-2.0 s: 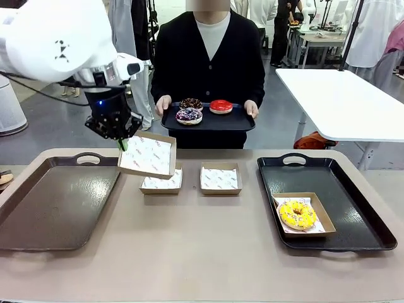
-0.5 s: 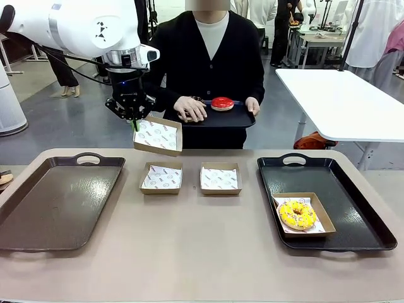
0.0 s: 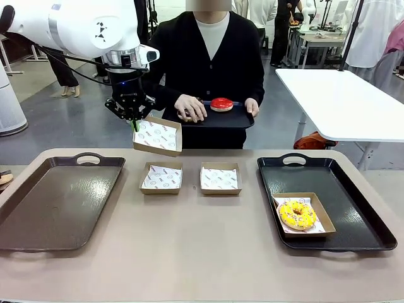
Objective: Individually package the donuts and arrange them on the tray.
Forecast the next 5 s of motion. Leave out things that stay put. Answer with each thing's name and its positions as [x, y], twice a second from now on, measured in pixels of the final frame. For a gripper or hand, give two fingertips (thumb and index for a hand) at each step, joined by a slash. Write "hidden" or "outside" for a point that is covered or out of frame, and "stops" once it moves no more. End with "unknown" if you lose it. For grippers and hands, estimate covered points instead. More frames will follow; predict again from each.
paper-lined cardboard box: [158, 136] [158, 136] [158, 137] [157, 138] [157, 139] [157, 139] [156, 136] [119, 136] [79, 155] [62, 172] [54, 188]
dark donut with multicolored sprinkles: [189, 114] [182, 98] [160, 135] [161, 137] [161, 140] [161, 140] [160, 137] [127, 137] [87, 156] [71, 174] [63, 189]
red glazed donut: [222, 105] [220, 106] [222, 106] [218, 107] [215, 108] [208, 108] [206, 108] [211, 108] [220, 106] [222, 106] [224, 106]
chocolate glazed donut: [192, 104] [191, 105] [192, 106] [189, 107] [186, 107] [179, 108] [175, 108] [181, 108] [190, 105] [193, 105] [195, 105]
small dark serving tray: [208, 115] [208, 116] [209, 116] [206, 117] [203, 117] [196, 117] [193, 117] [199, 117] [207, 116] [210, 115] [211, 115]
hand on the left: [202, 106]/[206, 116] [194, 96]/[201, 102] [181, 128]/[174, 145] [171, 119]/[164, 131] [160, 110]/[155, 118] [152, 113]/[148, 118] [148, 114]/[145, 119] [154, 114]/[151, 118] [163, 110]/[160, 116] [167, 109]/[163, 116] [168, 110]/[165, 116]
hand on the right: [249, 112]/[254, 116] [249, 113]/[254, 117] [249, 112]/[254, 116] [246, 113]/[252, 117] [243, 114]/[249, 117] [236, 114]/[242, 118] [234, 114]/[240, 117] [240, 113]/[245, 117] [248, 112]/[253, 116] [251, 112]/[256, 117] [252, 113]/[257, 117]
robot's left gripper: [136, 130]/[136, 130] [136, 130]/[136, 130] [136, 130]/[136, 130] [136, 131]/[136, 131] [136, 131]/[136, 131] [136, 131]/[136, 131] [135, 129]/[134, 129] [92, 129]/[92, 129] [52, 147]/[52, 147] [33, 167]/[32, 167] [29, 181]/[28, 181]
robot's right gripper: outside outside outside outside outside outside outside [403, 157]/[396, 128] [333, 141]/[314, 120] [292, 151]/[268, 137] [274, 165]/[250, 154]

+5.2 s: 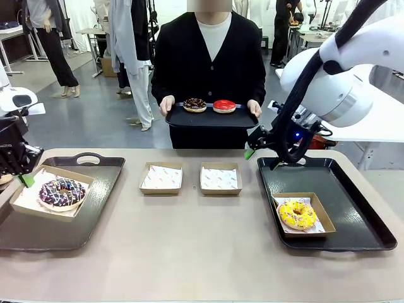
paper-lined cardboard box: [52, 193] [53, 194] [53, 194] [49, 203] [46, 208] [49, 211] [54, 216] [60, 218] [65, 218] [68, 213] [66, 218]
dark donut with multicolored sprinkles: [62, 194] [63, 195] [63, 195] [59, 204] [56, 209] [58, 213] [64, 217] [69, 219] [74, 218] [76, 215] [73, 218]
robot's left gripper: [29, 186]/[29, 186] [30, 187]/[30, 187] [30, 186]/[30, 186] [27, 191]/[27, 191] [23, 200]/[23, 200] [27, 202]/[27, 202] [34, 207]/[33, 207] [38, 210]/[37, 210] [44, 212]/[44, 212] [46, 207]/[46, 207] [58, 206]/[34, 207]
robot's right gripper: [269, 169]/[246, 159] [269, 170]/[245, 160] [269, 170]/[245, 160] [270, 169]/[245, 161] [254, 167]/[228, 161] [248, 172]/[223, 167] [250, 178]/[225, 174] [249, 179]/[224, 176] [248, 178]/[223, 175] [248, 178]/[224, 176] [244, 179]/[226, 178]

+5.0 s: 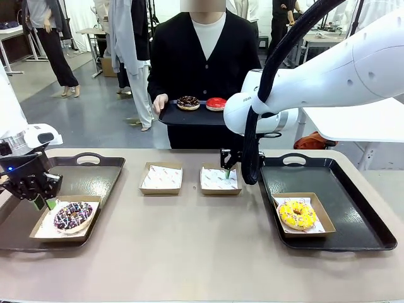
paper-lined cardboard box: [221, 179] [218, 179] [218, 179] [218, 158] [218, 143] [216, 133] [213, 132] stops
red glazed donut: [217, 104] [216, 104] [216, 104] [217, 104] [216, 105] [216, 104] [217, 104] [218, 103] [216, 98] [206, 98] [205, 114]
hand on the left: [162, 108]/[158, 114] [161, 108]/[157, 114] [161, 109]/[158, 114] [161, 109]/[158, 114] [161, 109]/[157, 115] [158, 108]/[157, 116] [186, 99]/[185, 108] [218, 96]/[220, 103] [222, 94]/[224, 101] [216, 93]/[212, 100] [216, 109]/[210, 117]
robot's left gripper: [58, 206]/[34, 207] [58, 205]/[32, 206] [60, 203]/[28, 205] [49, 178]/[25, 190] outside outside outside stops
robot's right gripper: [244, 179]/[226, 178] [237, 180]/[233, 180] [235, 179]/[235, 179] [236, 158]/[236, 158] [241, 137]/[241, 137] [234, 130]/[234, 130] [232, 129]/[232, 129] stops

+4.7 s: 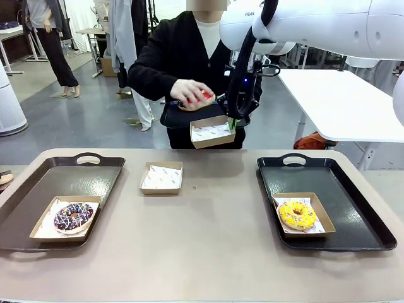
paper-lined cardboard box: [213, 132] [213, 133] [213, 133] [213, 133] [220, 131] [259, 125] [305, 143] [301, 162] [296, 165] stops
red glazed donut: [200, 100] [208, 123] [212, 133] [212, 133] [218, 131] [255, 126] [299, 144] [295, 164] [291, 167] stops
chocolate glazed donut: [189, 104] [188, 105] [184, 106] [178, 108] [172, 109] [175, 109] [183, 107] [188, 106] stops
small dark serving tray: [205, 115] [206, 115] [203, 117] [195, 118] [189, 119] [191, 119] [199, 116] [205, 116] stops
hand on the left: [212, 94]/[206, 102] [219, 119]/[212, 127] [200, 113]/[192, 120] [164, 114]/[158, 120] [147, 115]/[142, 120] [149, 116]/[144, 120] [157, 113]/[153, 118] [163, 112]/[158, 117] stops
hand on the right: outside outside outside outside outside [232, 114]/[237, 118] [241, 114]/[246, 117] [246, 114]/[251, 118] stops
robot's left gripper: outside outside outside outside outside outside [87, 129]/[59, 140] [120, 156]/[91, 155] [141, 163]/[114, 161] [151, 173]/[126, 172] [153, 176]/[129, 175]
robot's right gripper: [231, 129]/[231, 129] [231, 129]/[231, 129] [231, 129]/[231, 129] [231, 129]/[231, 129] [232, 128]/[232, 128] [283, 116]/[283, 116] [326, 144]/[326, 144] [319, 163]/[319, 163] [314, 166]/[313, 166] stops

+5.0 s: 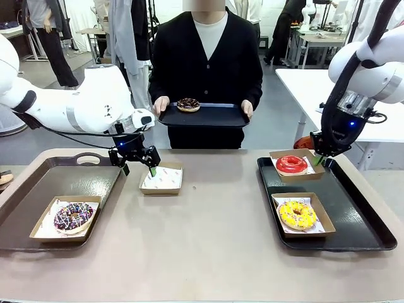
paper-lined cardboard box: [297, 165] [297, 165] [297, 166] [296, 169] [296, 169] [292, 172] [290, 175] [290, 175] [290, 177] stops
red glazed donut: [292, 166] [292, 166] [292, 167] [291, 170] [291, 170] [287, 174] [285, 176] [285, 177] [286, 180] stops
robot's left gripper: [153, 176]/[129, 175] [153, 176]/[129, 175] [153, 176]/[129, 175] [155, 173]/[131, 171] [157, 173]/[133, 172] [156, 175]/[131, 173] [147, 178]/[141, 178] [145, 177]/[144, 177] stops
robot's right gripper: [315, 165]/[314, 165] [315, 165]/[314, 165] [315, 165]/[314, 165] [315, 169]/[315, 169] [315, 169]/[315, 168] [311, 173]/[310, 172] [308, 174]/[308, 174] [308, 175]/[308, 175] [312, 176]/[304, 174] [320, 176]/[298, 170] [322, 173]/[296, 166]

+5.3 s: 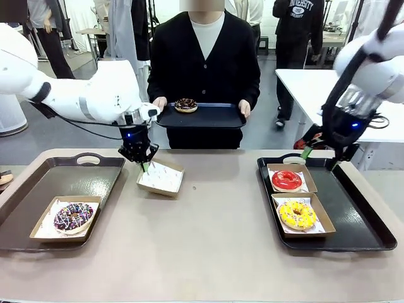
paper-lined cardboard box: [161, 177] [156, 147] [155, 129] stops
chocolate glazed donut: [186, 105] [186, 104] [186, 104] [187, 105] [188, 105] [184, 93] [173, 102] [162, 121] [159, 126] stops
small dark serving tray: [201, 115] [202, 114] [202, 114] [204, 115] [205, 117] [205, 116] [205, 115] [203, 115] [202, 116] [198, 117] [193, 118]
hand on the left: [160, 110]/[157, 116] [161, 109]/[156, 115] [169, 97]/[164, 106] [190, 97]/[187, 107] [201, 104]/[199, 112] [199, 95]/[195, 99] [192, 102]/[184, 109] [184, 117]/[174, 127] [169, 109]/[162, 117] [157, 103]/[154, 109] [153, 107]/[149, 113]
hand on the right: [242, 114]/[247, 117] [242, 113]/[247, 117] [243, 113]/[247, 117] [244, 113]/[248, 118] [245, 114]/[249, 118] [245, 114]/[249, 118] [244, 113]/[248, 117] [243, 113]/[247, 117] [241, 114]/[246, 118] [239, 115]/[243, 119] [234, 116]/[239, 121]
robot's left gripper: [145, 170]/[145, 170] [137, 138]/[137, 138] [137, 119]/[137, 119] stops
robot's right gripper: [328, 170]/[304, 158] [397, 162]/[384, 139] outside outside stops

